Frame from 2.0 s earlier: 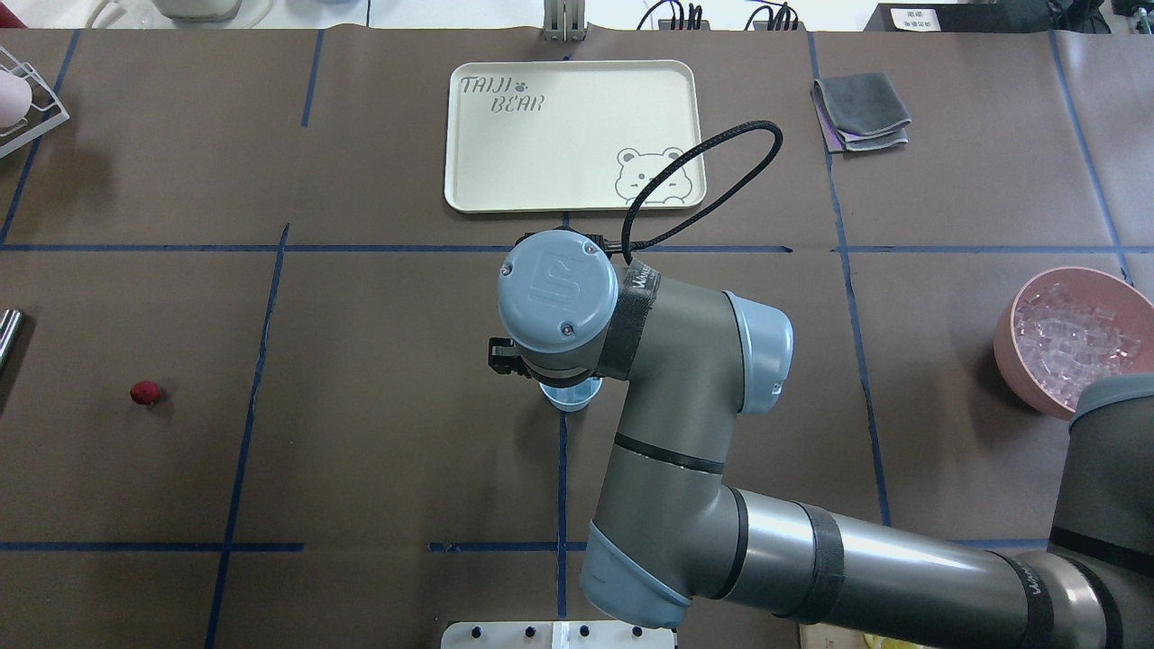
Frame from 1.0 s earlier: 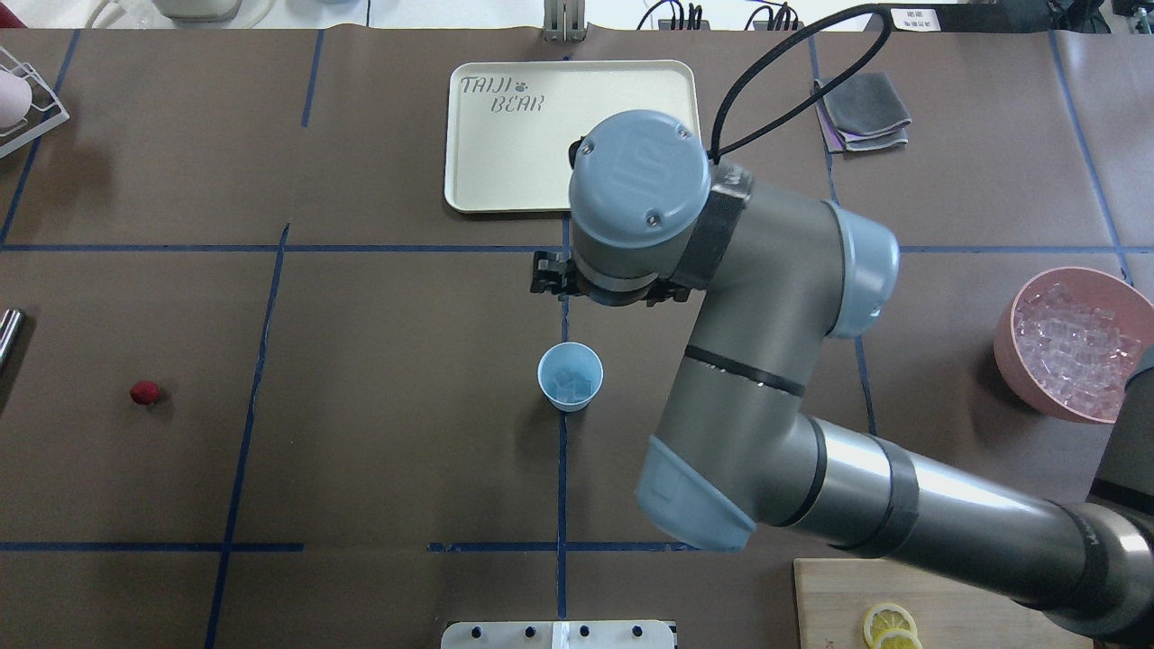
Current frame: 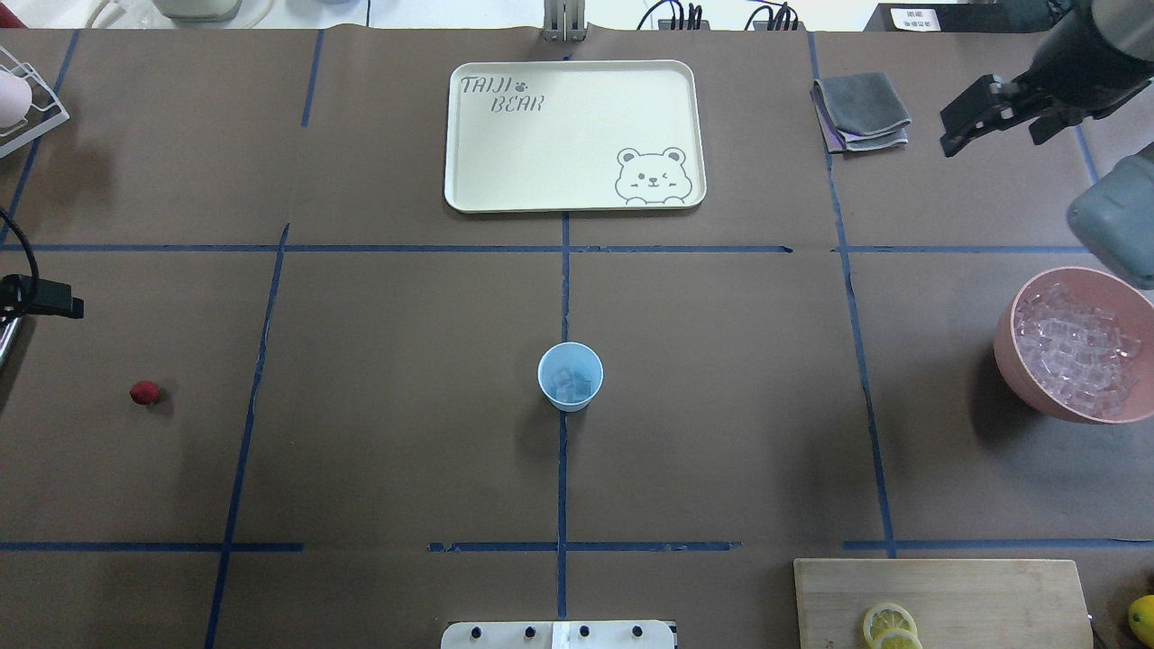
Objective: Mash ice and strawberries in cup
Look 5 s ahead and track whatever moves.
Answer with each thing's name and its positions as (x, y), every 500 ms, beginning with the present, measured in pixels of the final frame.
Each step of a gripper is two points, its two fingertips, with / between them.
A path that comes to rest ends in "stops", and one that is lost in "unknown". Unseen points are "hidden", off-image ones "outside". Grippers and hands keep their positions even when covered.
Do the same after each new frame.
robot's left gripper: (4, 315)/(80, 309) (82, 359)/(154, 351) (101, 376)/(172, 370) (107, 382)/(176, 378) (117, 386)/(184, 382) (120, 387)/(180, 384) (123, 389)/(176, 386) (128, 390)/(172, 388) (138, 390)/(163, 389) (142, 389)/(165, 387) (186, 376)/(213, 374)
robot's right gripper: (945, 150)/(1027, 139) (1128, 129)/outside outside outside stops

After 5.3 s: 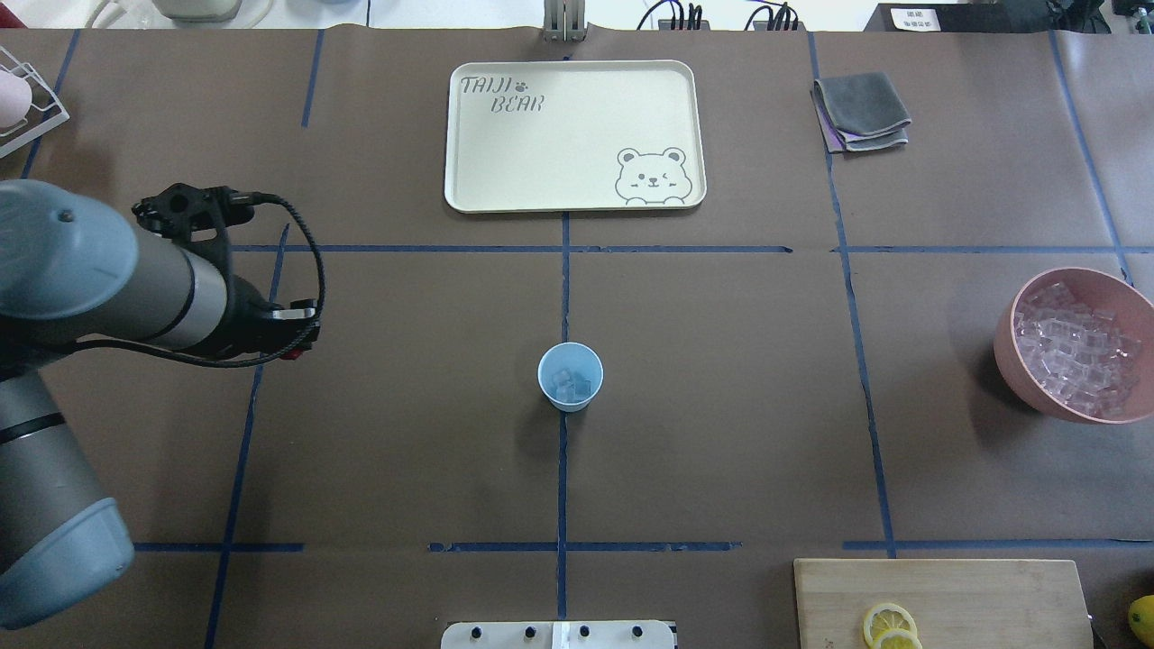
red strawberry: (294, 352) hidden hidden hidden hidden hidden hidden (559, 384) stops
robot's left gripper: (276, 348)/(303, 345) (430, 340)/(457, 333) (513, 346)/(538, 340) (547, 362)/(572, 356) (553, 366)/(577, 360) (552, 366)/(584, 358) (529, 369)/(603, 353) (476, 355)/(552, 347) (346, 305)/(428, 307) (197, 265)/(279, 277) (10, 254)/(96, 272)

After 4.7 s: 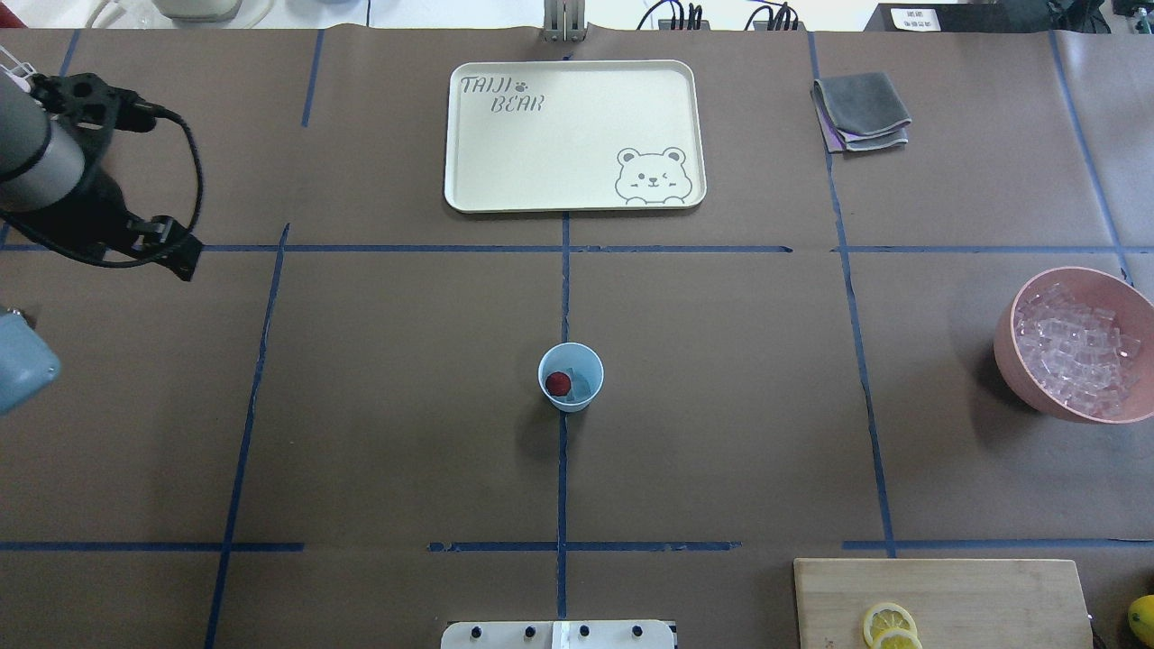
robot's left gripper: (110, 259)/(194, 274) outside/(22, 280) outside outside outside/(8, 342) outside/(21, 353) outside/(25, 356) outside/(34, 351) outside/(30, 351) (1, 350)/(21, 350) (22, 304)/(41, 305)

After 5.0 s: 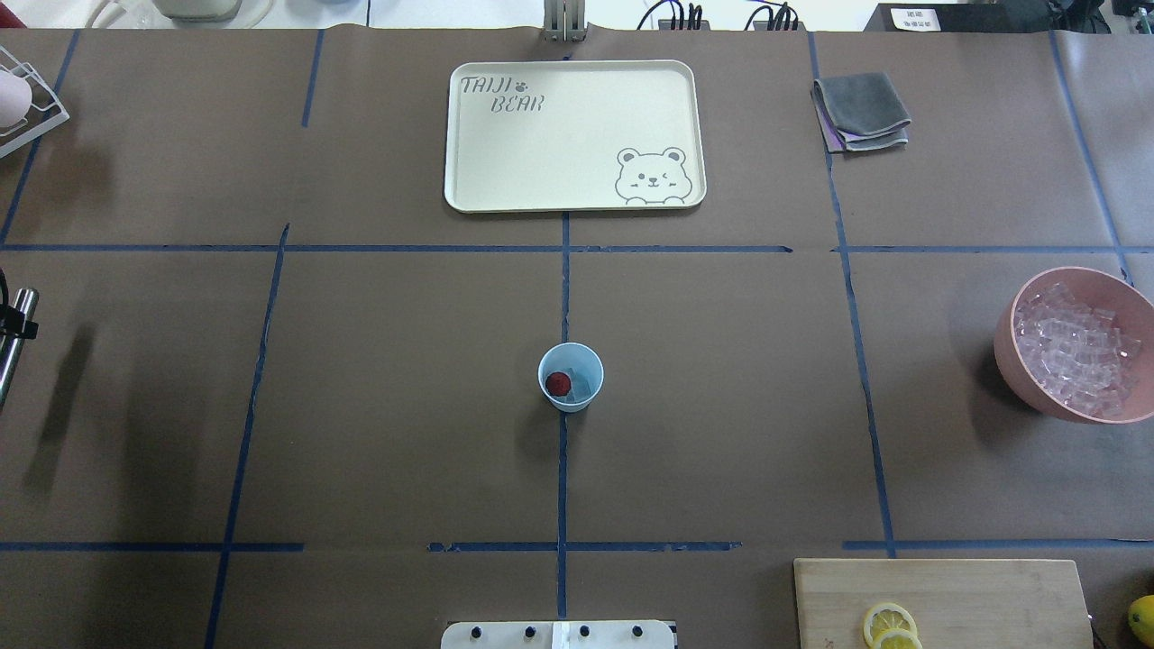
steel muddler with black tip: (7, 357) (47, 238) (170, 172) (263, 195) (356, 217) (449, 239) (506, 285) (548, 319) (559, 325) (568, 328) (573, 331)
robot's left gripper: (22, 299)/(42, 301) (50, 183)/(70, 188) (172, 122)/(190, 129) (277, 156)/(294, 167) (399, 198)/(413, 211) (444, 200)/(460, 215) (513, 260)/(532, 276) (544, 278)/(563, 295) (561, 285)/(580, 301) (566, 288)/(585, 303) (576, 290)/(595, 305)

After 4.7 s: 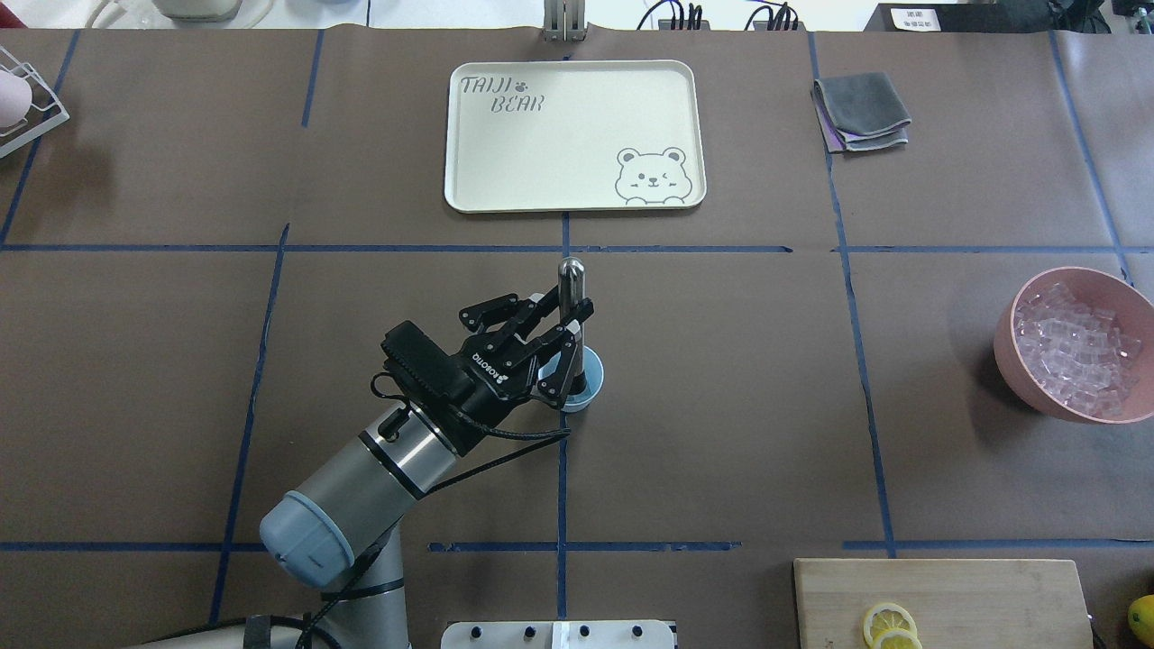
steel muddler with black tip: (572, 330) (575, 332) (574, 335) (572, 338) (577, 324) (582, 295) (535, 210) (384, 124) (226, 124) (97, 188) (31, 251)
robot's left gripper: (571, 289)/(591, 304) (576, 292)/(595, 306) (572, 298)/(590, 312) (572, 299)/(590, 313) (583, 288)/(602, 303) (583, 250)/(604, 265) (539, 158)/(560, 171) (382, 74)/(399, 81) (230, 75)/(247, 77) (103, 145)/(120, 144) (41, 217)/(60, 216)

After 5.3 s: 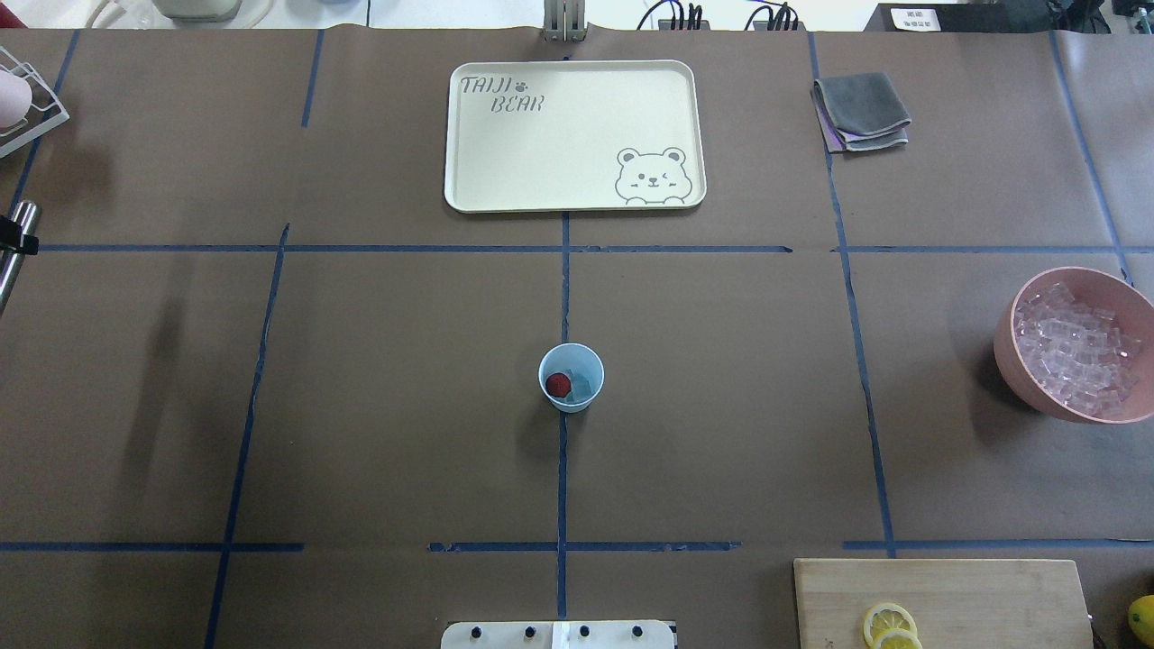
steel muddler with black tip: (7, 270) (1, 264) (2, 282) (4, 304) (5, 321) (5, 340) (5, 349) stops
robot's left gripper: (10, 254)/(30, 255) outside/(5, 282) outside/(7, 291) (2, 308)/(23, 309) outside/(18, 319) outside/(18, 324) outside/(37, 320) outside/(1, 302) outside outside outside

